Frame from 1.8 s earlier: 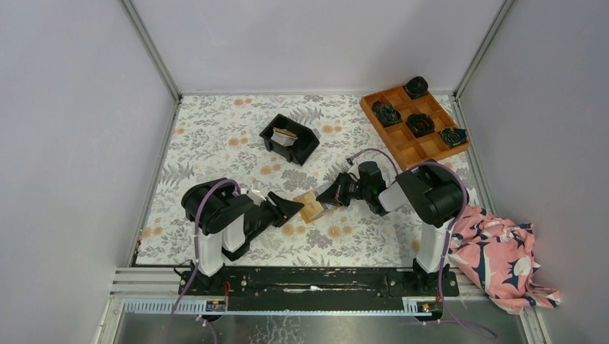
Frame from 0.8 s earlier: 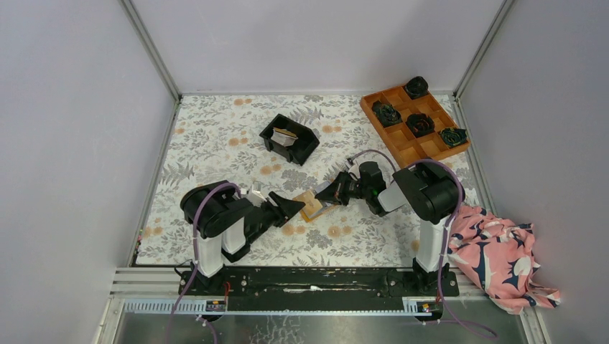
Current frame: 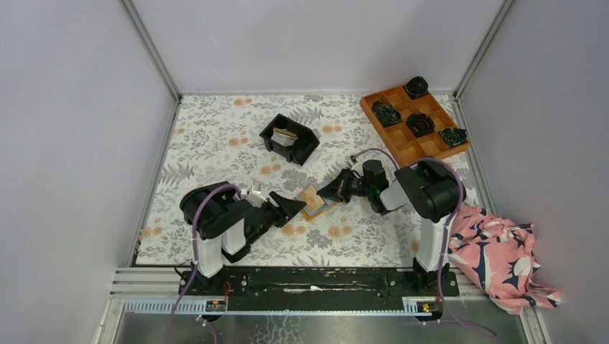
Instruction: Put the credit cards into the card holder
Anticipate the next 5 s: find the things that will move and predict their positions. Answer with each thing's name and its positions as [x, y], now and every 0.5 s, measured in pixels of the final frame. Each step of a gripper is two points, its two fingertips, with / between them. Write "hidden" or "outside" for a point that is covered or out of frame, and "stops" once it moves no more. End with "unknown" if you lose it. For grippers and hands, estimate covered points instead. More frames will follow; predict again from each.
gold credit card: [311, 200] [310, 198] [310, 198] [306, 201] [302, 205] [300, 206] [301, 206] [302, 205] [306, 205] [309, 204] hidden
robot's left gripper: [298, 211]/[304, 205] [299, 211]/[306, 204] [301, 213]/[307, 205] [301, 212]/[307, 204] [301, 212]/[304, 209] [301, 212]/[303, 210] [299, 212]/[301, 211] [299, 211]/[302, 210] [302, 211]/[306, 209] [306, 209]/[311, 208] [320, 199]/[326, 198]
robot's right gripper: [318, 192]/[318, 192] [317, 190]/[317, 190] [317, 190]/[317, 190] [313, 195]/[313, 195] [310, 199]/[310, 199] [311, 198]/[314, 201] [322, 196]/[328, 197] [333, 196]/[338, 197] [338, 194]/[343, 194] [344, 194]/[344, 194] [344, 194]/[344, 194]

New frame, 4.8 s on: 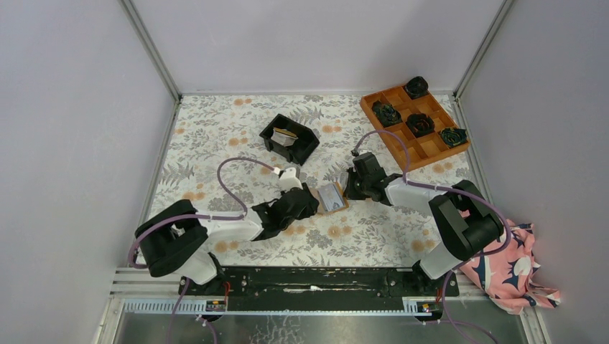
orange card holder: [322, 201] [328, 198] [333, 196] [332, 194] [332, 193] [333, 191] [334, 191] [337, 190] [342, 188] stops
robot's left gripper: [313, 203]/[318, 202] [331, 196]/[338, 196] [333, 197]/[342, 197] [327, 200]/[339, 199] [333, 195]/[344, 195] [338, 198]/[341, 198] [340, 202]/[340, 202] [342, 201]/[342, 201] [342, 197]/[343, 197] stops
robot's right gripper: [345, 194]/[345, 194] [345, 193]/[345, 193] [345, 193]/[345, 193] [345, 193]/[345, 193] [345, 193]/[345, 193] [347, 191]/[347, 191] [347, 191]/[347, 191] [349, 190]/[349, 190] [354, 190]/[356, 190] [358, 185]/[363, 186] [360, 184]/[366, 184]

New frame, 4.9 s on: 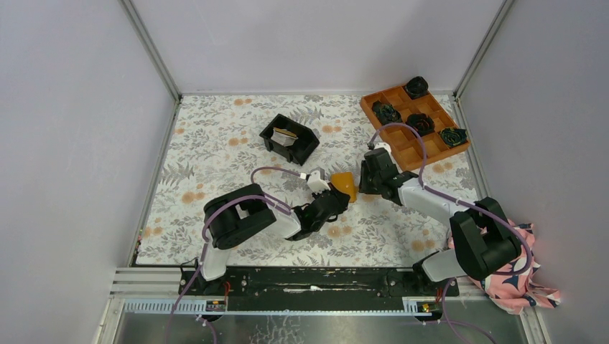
robot's left gripper: [346, 195]/[346, 195] [346, 194]/[346, 194] [346, 194]/[346, 194] [346, 194]/[346, 194] [346, 194]/[347, 194] [347, 193]/[347, 193] [347, 193]/[347, 193] [346, 193]/[347, 193] [337, 193]/[340, 192] [330, 193]/[337, 191] [314, 184]/[322, 182]
robot's right gripper: [361, 185]/[367, 186] [359, 183]/[364, 183] [359, 183]/[364, 183] [357, 182]/[364, 182] [355, 181]/[362, 181] [354, 181]/[360, 181] [355, 183]/[358, 183] [356, 181]/[356, 181] [355, 180]/[355, 180] stops

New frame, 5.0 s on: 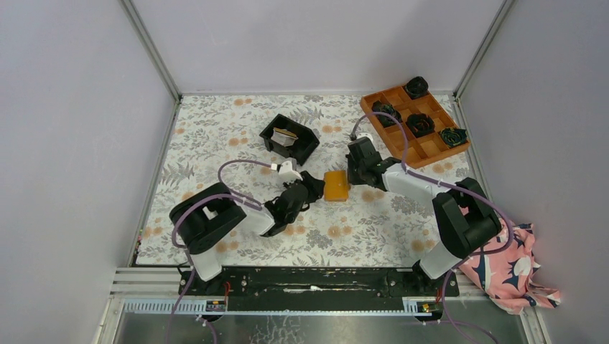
robot's left gripper: [315, 183]/[323, 181] [318, 189]/[325, 187] [322, 188]/[329, 187] [323, 188]/[330, 187] stops
robot's right gripper: [351, 178]/[351, 178] [345, 178]/[345, 178] [342, 179]/[342, 179] [339, 180]/[339, 180] stops

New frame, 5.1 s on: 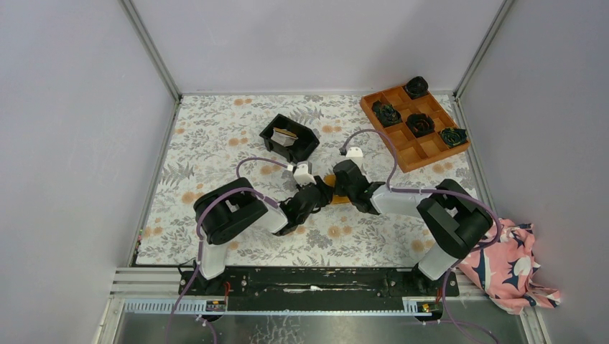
orange card holder: [338, 189] [339, 191] [343, 193] [346, 194] [350, 192] [355, 190] [356, 189] [357, 187] [354, 190] stops
robot's left gripper: [327, 189]/[333, 188] [328, 190]/[334, 189] [333, 193]/[339, 193] [335, 181]/[344, 181] [355, 182]/[358, 182] [354, 185]/[359, 185] [346, 183]/[350, 183] [359, 177]/[362, 178] [339, 185]/[347, 185] [333, 185]/[341, 185] [333, 185]/[341, 185]
robot's right gripper: [339, 185]/[339, 185] [339, 188]/[339, 188] [346, 190]/[346, 190] [347, 190]/[347, 190] [347, 190]/[347, 190] [352, 186]/[352, 186] [352, 186]/[352, 186] [358, 181]/[358, 181] [349, 183]/[351, 184] [350, 186]/[354, 188] [352, 182]/[356, 184]

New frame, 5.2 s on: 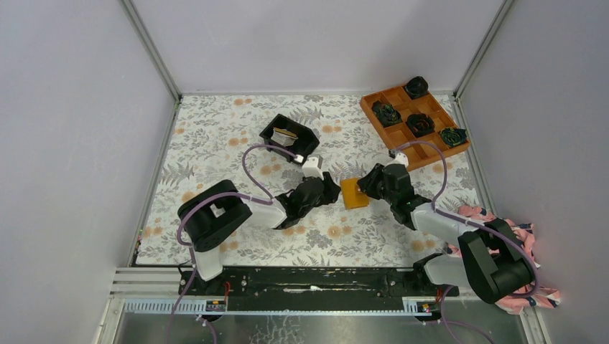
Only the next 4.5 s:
robot's left gripper: [331, 187]/[339, 187] [332, 193]/[339, 193] [337, 193]/[344, 194] [339, 193]/[346, 193] [341, 192]/[348, 193] stops

